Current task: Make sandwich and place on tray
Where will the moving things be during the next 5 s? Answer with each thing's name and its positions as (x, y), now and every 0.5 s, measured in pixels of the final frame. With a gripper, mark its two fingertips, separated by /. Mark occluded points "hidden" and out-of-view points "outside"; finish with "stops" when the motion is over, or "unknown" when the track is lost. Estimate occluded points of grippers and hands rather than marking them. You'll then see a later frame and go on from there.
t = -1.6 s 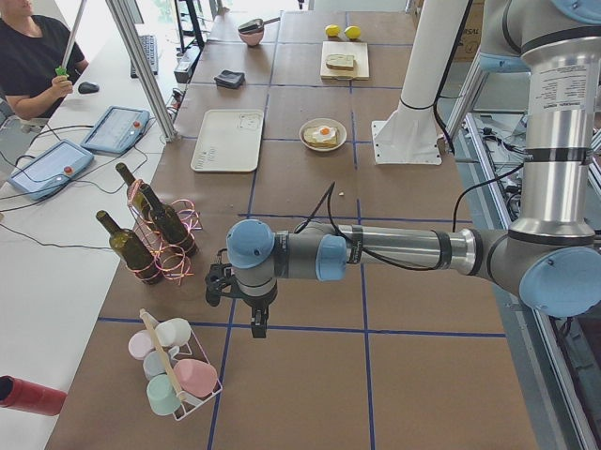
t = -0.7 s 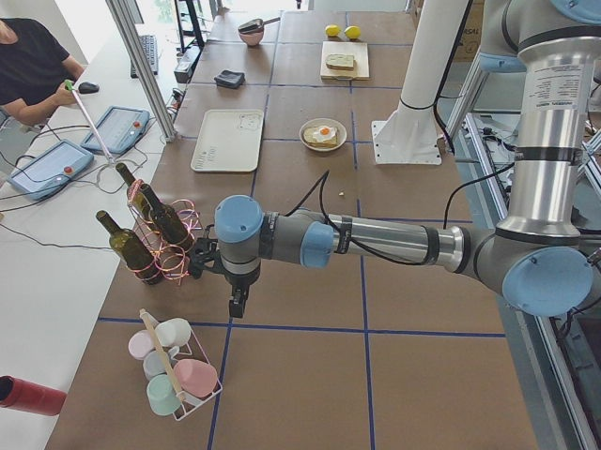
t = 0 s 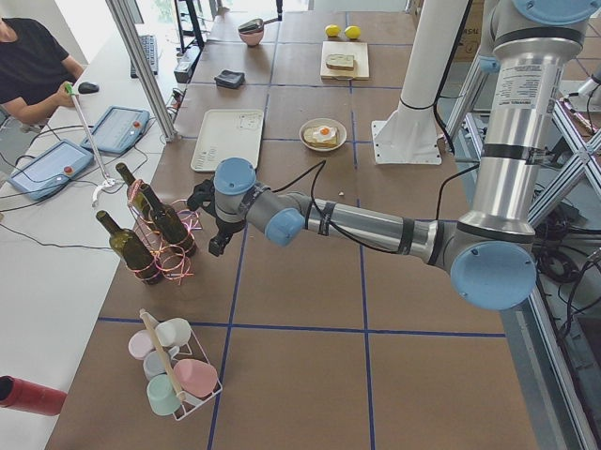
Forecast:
reacher stick with green handle: (90, 140) (97, 134) (105, 128) (110, 124) (109, 123) (107, 123) (103, 123) (102, 123) (106, 123) stops
robot's left gripper: (221, 254)/(239, 230) (229, 222)/(243, 198) (249, 204)/(257, 180) (258, 195)/(264, 171) stops
robot's right gripper: (279, 22)/(280, 16) (286, 41)/(287, 36) (311, 47)/(312, 42) (327, 53)/(327, 48) (336, 61)/(336, 54) (341, 62)/(341, 55) (341, 64)/(341, 59) (341, 63)/(341, 61) (341, 63)/(341, 62) (340, 63)/(339, 62) (334, 63)/(334, 62)

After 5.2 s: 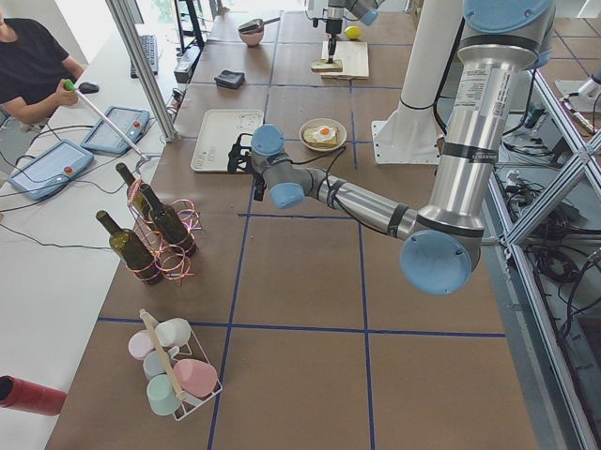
plain bread slice: (327, 66) (315, 84) (316, 102) (319, 120) (321, 130) stops
robot's left gripper: (259, 196)/(264, 171) (259, 196)/(264, 172) (259, 198)/(264, 174) (259, 199)/(265, 175) (259, 198)/(264, 173) (260, 186)/(264, 162) (277, 169)/(279, 147) (300, 156)/(300, 139) (316, 153)/(316, 143) (322, 153)/(321, 147) (323, 154)/(323, 148)
robot's right gripper: (329, 66)/(329, 65) (315, 83)/(315, 83) (321, 114)/(321, 114) (321, 125)/(321, 124) (320, 127)/(320, 125) (314, 116)/(314, 109) (300, 96)/(302, 86) (297, 82)/(297, 71) (294, 75)/(295, 64) stops

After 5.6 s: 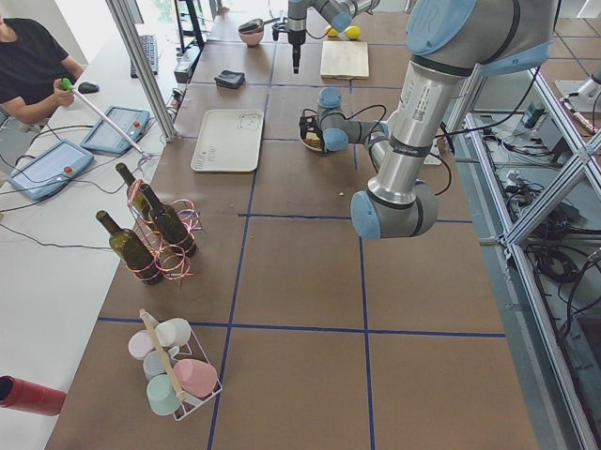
plain bread slice: (321, 131) (321, 131) (304, 122) (285, 113) (250, 110) (234, 116) (222, 124) (215, 128) (218, 128) (221, 129) (223, 130)
round white plate: (322, 135) (322, 135) (305, 126) (287, 115) (253, 113) (237, 119) (224, 126) (218, 130) (221, 130) (223, 131) (226, 132)
bread slice with fried egg: (321, 136) (321, 136) (304, 127) (286, 116) (251, 114) (235, 120) (222, 128) (216, 132) (219, 132) (222, 133) (224, 134)
robot's left gripper: (323, 153)/(323, 150) (322, 151)/(322, 150) (316, 141)/(316, 140) (296, 133)/(296, 132) (270, 125)/(269, 124) (245, 132)/(244, 132) (234, 142)/(233, 142) (235, 145)/(234, 144) (238, 142)/(238, 141) (243, 147)/(238, 137) (247, 158)/(240, 138)
robot's right gripper: (293, 74)/(294, 63) (293, 74)/(294, 63) (293, 73)/(293, 63) (290, 59)/(289, 49) (283, 36)/(280, 26) (282, 23)/(279, 14) stops

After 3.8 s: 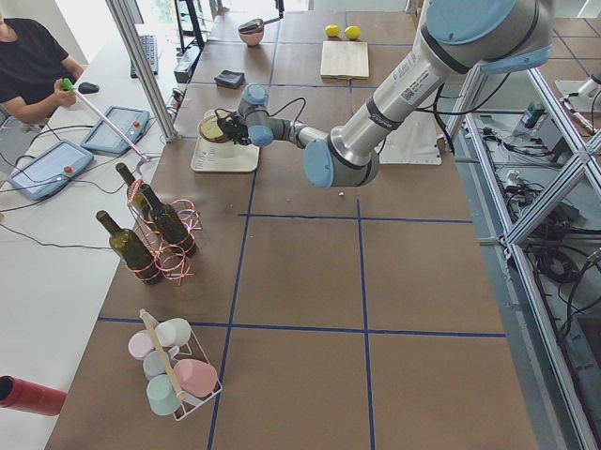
reacher stick with green handle: (109, 123) (108, 123) (108, 123) (107, 123) (109, 123) (108, 123) (108, 123) (106, 123) (101, 125) (96, 126) (104, 122)
robot's left gripper: (237, 142)/(236, 141) (242, 146)/(239, 140) (247, 154)/(239, 135) (240, 168)/(239, 147) (217, 185)/(226, 166) (198, 214)/(214, 196) (202, 253)/(222, 234) (219, 284)/(235, 261) (240, 297)/(251, 268) (244, 327)/(255, 294) (245, 331)/(256, 298)
robot's right gripper: (281, 21)/(277, 12) (280, 21)/(278, 13) (280, 21)/(278, 12) (280, 17)/(278, 8) (281, 13)/(280, 5) (285, 13)/(284, 6) (289, 14)/(288, 7) (291, 15)/(291, 8) (292, 15)/(292, 9) (296, 18)/(297, 12) (298, 17)/(299, 12)

